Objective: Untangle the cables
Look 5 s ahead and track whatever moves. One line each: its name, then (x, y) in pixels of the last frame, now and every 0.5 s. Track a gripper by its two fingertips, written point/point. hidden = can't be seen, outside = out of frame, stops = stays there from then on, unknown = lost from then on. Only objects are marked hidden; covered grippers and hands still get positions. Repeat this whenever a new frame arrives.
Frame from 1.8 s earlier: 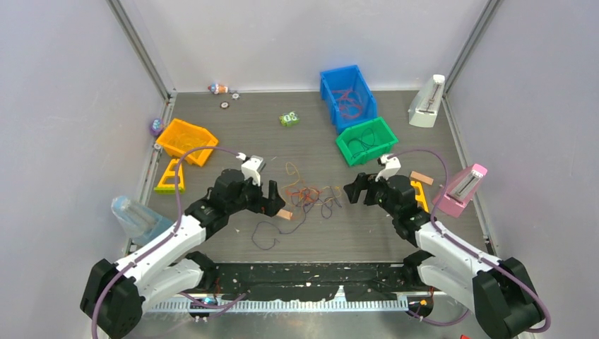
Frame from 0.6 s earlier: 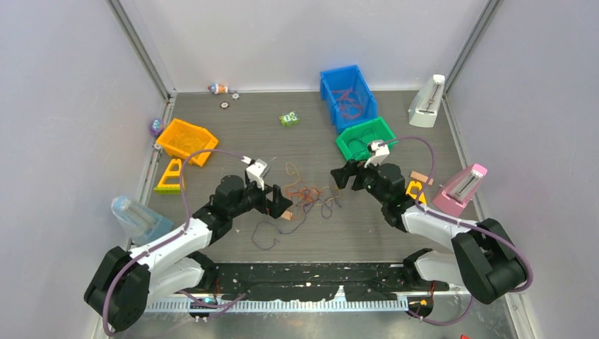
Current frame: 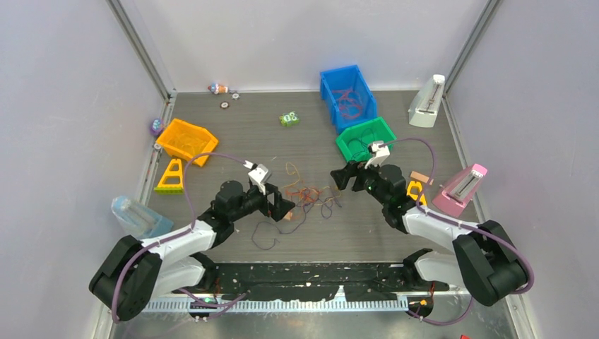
dark cable: (324, 199) (324, 199) (324, 199) (324, 199) (324, 199) (324, 200) (323, 199) (324, 194) (338, 183) (354, 178) (358, 180)
dark purple cable: (284, 223) (284, 223) (284, 223) (284, 223) (284, 223) (284, 223) (288, 221) (299, 217) (319, 208) (326, 203) (322, 204)
red-orange cable: (304, 196) (304, 196) (304, 196) (304, 196) (304, 196) (305, 196) (305, 193) (304, 188) (296, 182) (292, 186) (290, 192)
yellow cable: (299, 184) (299, 184) (299, 184) (299, 184) (299, 184) (300, 184) (301, 183) (303, 181) (302, 181) (289, 186) (282, 190)
robot's left gripper: (278, 188)/(294, 203) (280, 184)/(297, 197) (277, 184)/(295, 196) (275, 187)/(295, 197) (277, 190)/(294, 198) (290, 196)/(295, 199) (290, 195)/(290, 196) (280, 189)/(280, 190) (243, 181)/(243, 181) (218, 186)/(219, 186) (216, 185)/(217, 184)
robot's right gripper: (332, 172)/(351, 168) (329, 175)/(348, 171) (320, 176)/(339, 170) (310, 178)/(329, 172) (307, 185)/(321, 180) (314, 189)/(318, 187) (318, 185)/(319, 185) (334, 175)/(335, 175) (390, 159)/(391, 160) (439, 138)/(440, 138) (430, 140)/(431, 141)

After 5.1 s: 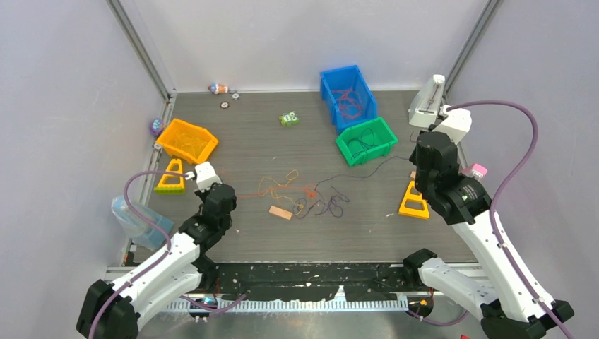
dark cable: (357, 180) (333, 197) (332, 200) (328, 201) (325, 201) (322, 200) (319, 206) (329, 199) (341, 180) (353, 157) (364, 134)
dark purple cable: (321, 204) (315, 205) (314, 206) (312, 206) (311, 206) (310, 206) (308, 207) (309, 207) (308, 205) (307, 202) (306, 199)
red-orange cable: (289, 193) (282, 202) (288, 202) (288, 201) (289, 196) (292, 191) (288, 198) (287, 183) (282, 180) (274, 185) (267, 190)
robot's left gripper: (216, 185)/(217, 184) (231, 180)/(253, 181) (259, 185)/(279, 193) (266, 188)/(285, 195) (268, 186)/(286, 194) (269, 182)/(285, 193) (277, 183)/(290, 194) (274, 182)/(274, 183) (249, 179)/(250, 179) (245, 183)/(246, 183) (253, 180)/(254, 180)
robot's right gripper: (426, 141)/(428, 142) (356, 170)/(383, 167) (306, 189)/(322, 180) (303, 188)/(305, 187) (301, 175)/(302, 174) (302, 176)/(303, 175) (301, 186)/(301, 185) (323, 168)/(324, 167) (424, 152)/(425, 153) (423, 130)/(424, 130) (388, 95)/(389, 95)

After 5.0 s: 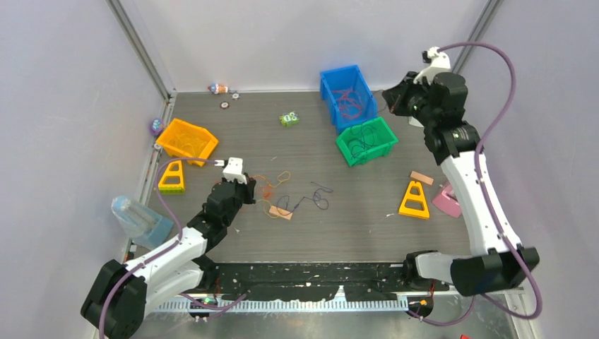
dark cable: (365, 132) (362, 132) (364, 134) (367, 130) (371, 125) (370, 125) (369, 133) (367, 139) (366, 142) stops
robot's right gripper: (385, 93)/(385, 93) (367, 87)/(368, 87) (378, 114)/(378, 114) (389, 105)/(390, 105) (391, 89)/(392, 89) (392, 84)/(393, 85) (388, 102)/(389, 102) (389, 114)/(390, 114) (394, 129)/(394, 130) (378, 146)/(379, 147) (374, 126)/(387, 131)

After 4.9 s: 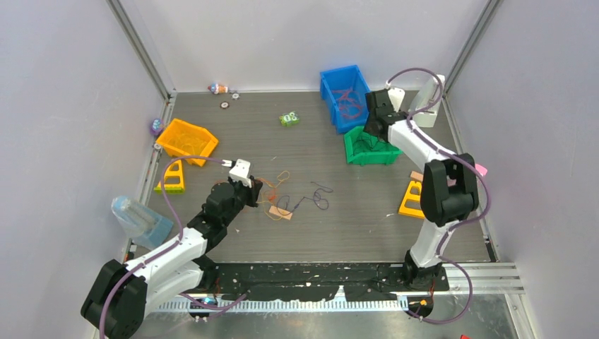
dark purple cable: (306, 199) (306, 199) (306, 199) (307, 201) (309, 204) (310, 205) (311, 206) (314, 197) (344, 169) (383, 134) (378, 135)
red-orange cable: (271, 194) (272, 196) (274, 198) (283, 196) (291, 194) (296, 192) (298, 192) (298, 189) (296, 189) stops
yellow cable: (274, 193) (275, 194) (276, 194) (279, 197) (283, 200) (286, 196) (287, 196) (278, 190) (263, 187) (246, 186) (249, 184)
robot's left gripper: (261, 182)/(261, 182) (264, 184)/(265, 184) (266, 185)/(267, 186) (286, 158)/(286, 158) (276, 154)/(290, 161) (243, 172)/(271, 175) (260, 195)/(284, 197) (273, 191)/(273, 191) (237, 184)/(238, 183) (238, 188)/(238, 187) (243, 192)/(244, 192)
robot's right gripper: (374, 129)/(385, 133) (362, 144)/(388, 149) (323, 186)/(345, 179) (320, 182)/(341, 174) (326, 178)/(348, 171) (317, 185)/(338, 178) (316, 198)/(326, 194) (331, 197)/(332, 197) (387, 161)/(389, 162) (420, 106)/(421, 107) (388, 105)/(389, 106)

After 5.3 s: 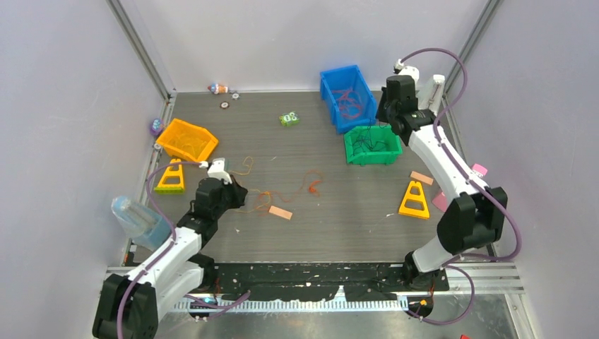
red-orange cable: (293, 190) (293, 190) (293, 190) (293, 190) (293, 190) (293, 191) (293, 194) (303, 182) (326, 145) (363, 103) (367, 95)
yellow cable: (251, 183) (251, 183) (252, 183) (254, 182) (257, 180) (259, 180) (256, 181) (247, 182) (238, 184) (234, 191) (235, 193)
robot's left gripper: (245, 189)/(245, 189) (247, 188)/(248, 188) (250, 186)/(251, 186) (252, 186)/(253, 186) (256, 188)/(257, 188) (252, 172)/(253, 172) (246, 179)/(247, 179) (237, 181)/(237, 181) (223, 189)/(224, 188) (224, 198)/(224, 197) (226, 195)/(226, 194)
robot's right gripper: (383, 111)/(384, 111) (383, 129)/(384, 129) (380, 138)/(381, 138) (372, 143)/(385, 147) (359, 135)/(384, 140) (310, 174)/(333, 167) (301, 189)/(323, 181) (323, 178)/(324, 178) (359, 107)/(361, 107) (393, 48)/(395, 49) (391, 28)/(392, 28)

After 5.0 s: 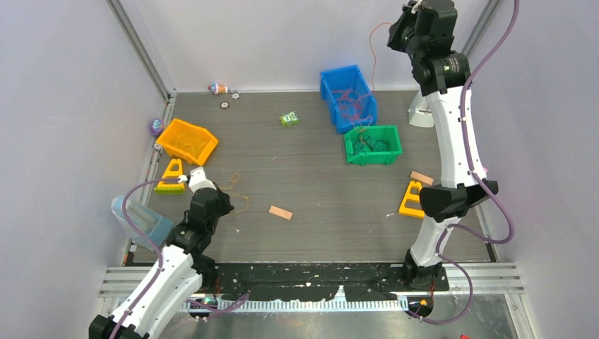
red-orange cable: (367, 96) (359, 91) (350, 95) (346, 107) stops
yellow cable: (235, 193) (236, 192) (237, 192) (237, 191) (236, 198) (234, 199) (232, 198) (232, 197) (232, 192) (215, 165) (198, 138)
robot's left gripper: (226, 195)/(226, 194) (227, 192)/(228, 191) (228, 190)/(229, 190) (229, 188)/(230, 188) (213, 187)/(239, 177) (218, 177)/(246, 175) (229, 178)/(252, 191) (224, 181)/(242, 199) (234, 180)/(241, 186) (236, 170)/(236, 171) (192, 125)/(193, 125)
robot's right gripper: (391, 28)/(392, 29) (390, 4)/(391, 4) (362, 57)/(363, 57) (337, 106)/(351, 110) (345, 92)/(368, 96) (343, 128)/(366, 130) (335, 135)/(357, 135) stops

